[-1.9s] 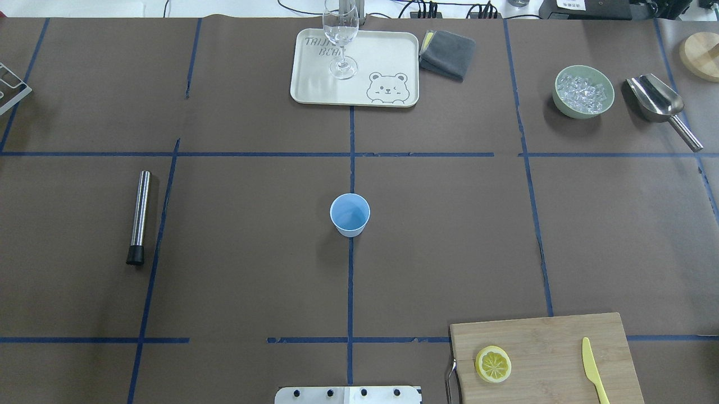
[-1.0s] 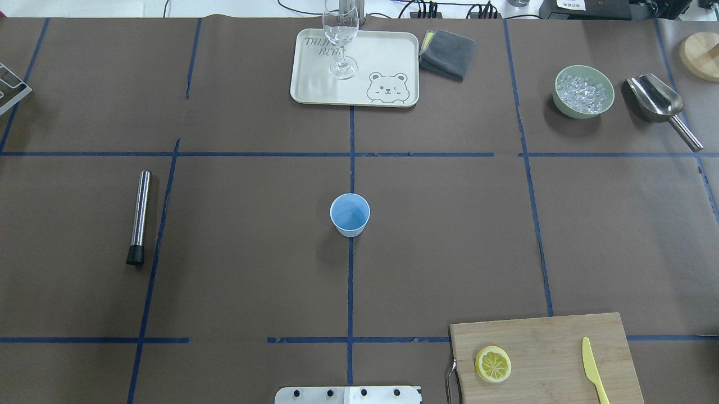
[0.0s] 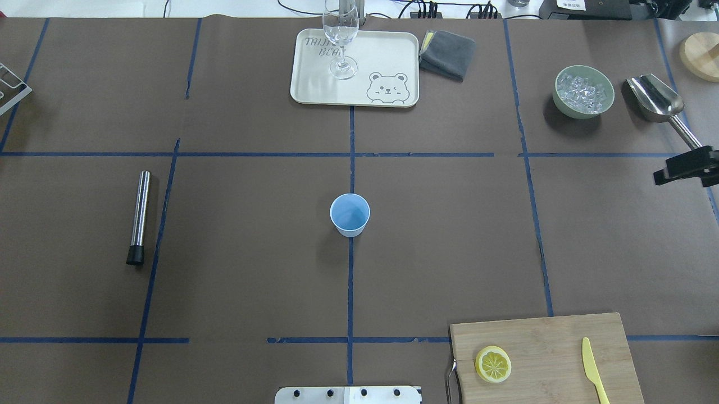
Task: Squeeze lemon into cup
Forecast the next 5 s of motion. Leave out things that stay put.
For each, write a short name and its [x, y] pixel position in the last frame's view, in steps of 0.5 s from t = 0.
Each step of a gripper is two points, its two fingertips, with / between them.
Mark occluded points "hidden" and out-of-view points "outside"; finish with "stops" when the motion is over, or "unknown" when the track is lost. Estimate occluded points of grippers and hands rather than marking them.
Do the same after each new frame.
lemon slice: [494, 365] [494, 365] [494, 365] [494, 365] [494, 365] [494, 365] [494, 365] [494, 365] [494, 365] [491, 367] [483, 374]
robot's right gripper: [659, 179]/[702, 180] [600, 212]/[645, 220] [557, 252]/[604, 259] [489, 298]/[535, 304] [443, 317]/[490, 324] [453, 326]/[499, 333] [464, 338]/[509, 343] [464, 350]/[509, 354] [466, 351]/[511, 354] [466, 350]/[510, 354] [474, 349]/[499, 351]

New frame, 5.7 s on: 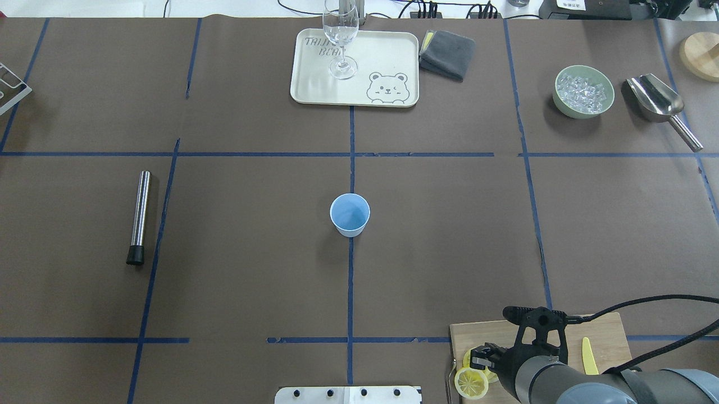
lemon slice: [480, 362] [476, 360] [474, 358] [475, 358] [475, 358] [475, 358] [475, 358] [475, 358] [475, 358] [472, 355] [470, 348]
lemon slice: [481, 364] [479, 362] [477, 361] [477, 361] [477, 361] [477, 361] [477, 361] [477, 361] [477, 361] [471, 360] [466, 360]
robot's right gripper: [486, 348]/[491, 349] [477, 348]/[500, 350] [465, 354]/[512, 358] [455, 360]/[502, 363] [442, 360]/[490, 363] [445, 360]/[492, 363] [449, 361]/[497, 364] [453, 362]/[500, 365] [455, 362]/[495, 364] [461, 358]/[487, 360] [475, 348]/[480, 348]

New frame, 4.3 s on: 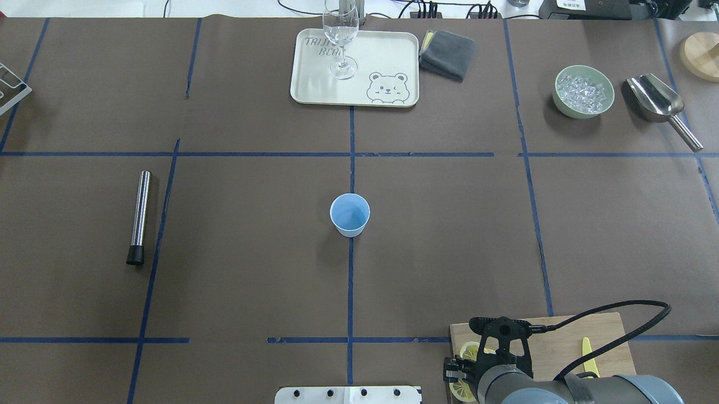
lemon slice: [475, 357] [469, 351] [471, 343] [471, 329] [446, 310] [408, 273] [369, 236] [349, 214] [352, 211] stops
robot's right gripper: [459, 360]/[489, 363] [473, 353]/[478, 354] [477, 343]/[481, 344] [480, 330]/[484, 331] [457, 306]/[461, 307] [402, 252]/[406, 254] [369, 217]/[373, 218] [362, 208]/[366, 210] [366, 205]/[370, 206] [361, 203]/[367, 206] [352, 200]/[374, 209]

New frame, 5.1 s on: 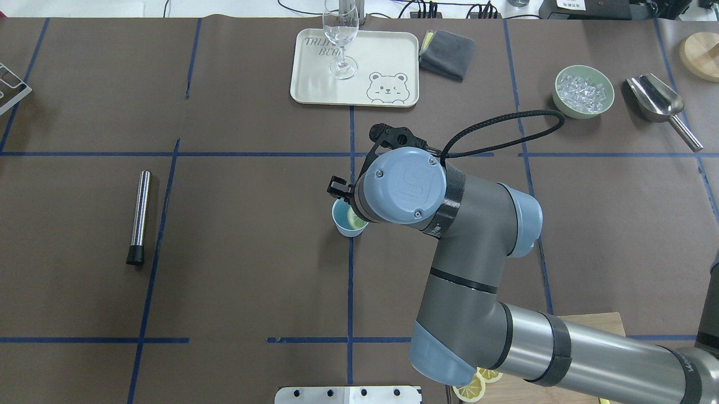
steel muddler with black tip: [139, 218] [139, 218] [139, 218] [139, 218] [139, 218] [139, 218] [139, 218] [139, 218] [141, 212] [143, 203] [145, 193]
robot's left gripper: outside outside outside outside [21, 184]/[67, 189] [83, 215]/[129, 214] [110, 211]/[153, 210] [120, 209]/[163, 207] [124, 211]/[159, 209] [138, 211]/[151, 210] [147, 179]/[160, 179]
robot's right gripper: [349, 199]/[375, 209] [343, 198]/[369, 208] [384, 192]/[432, 205] [484, 183]/[539, 184] [590, 152]/[646, 150] [653, 138]/[709, 140] [652, 128]/[705, 130] [654, 126]/[707, 129] [655, 128]/[708, 131] [657, 131]/[709, 134] [662, 130]/[715, 134]

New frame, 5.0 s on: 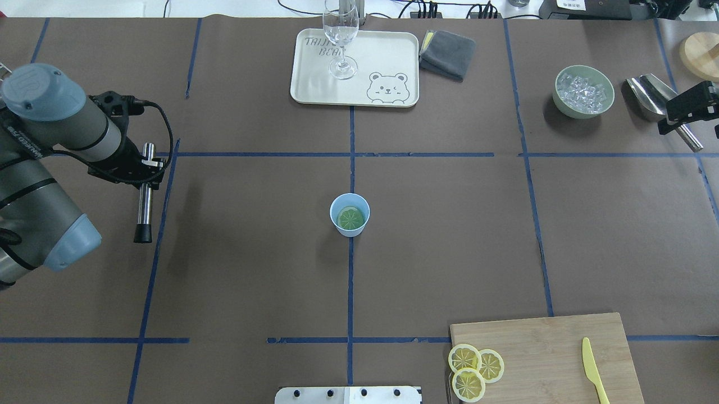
steel muddler with black tip: [145, 193] [187, 157] [259, 146] [299, 132] [315, 138] [327, 156] [333, 166] [336, 180] [339, 183] stops
robot's left gripper: [147, 179]/[160, 179] [189, 133]/[204, 134] [256, 136]/[272, 137] [291, 120]/[308, 120] [307, 127]/[323, 128] [317, 141]/[333, 144] [324, 153]/[339, 156] [330, 170]/[345, 172] [332, 171]/[347, 174] [336, 174]/[350, 177] [337, 180]/[351, 182]
robot's right gripper: [662, 130]/[715, 134] [667, 135]/outside [674, 141]/outside outside outside outside stops

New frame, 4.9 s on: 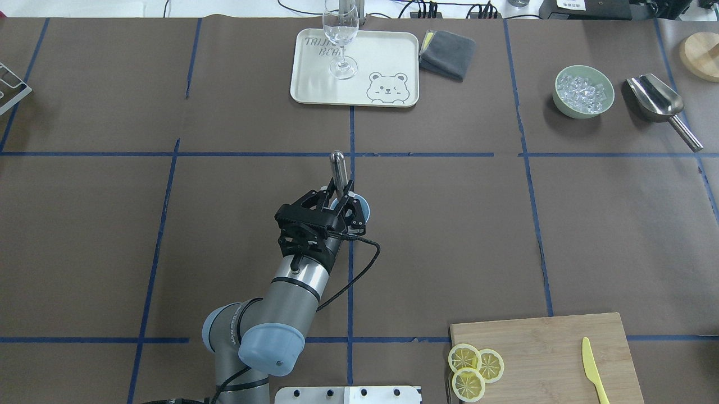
steel muddler with black tip: [344, 189] [344, 176] [344, 163] [289, 180] [212, 209] [144, 232] [132, 225] [119, 218] [111, 216] [106, 218] [101, 220]
robot's left gripper: [337, 178]/[351, 181] [340, 177]/[354, 179] [342, 151]/[358, 155] [305, 150]/[319, 157] [217, 183]/[228, 191] [139, 225]/[149, 229] [91, 243]/[103, 243] [99, 224]/[113, 224] [112, 201]/[126, 203] [102, 208]/[116, 211] [88, 204]/[119, 209]

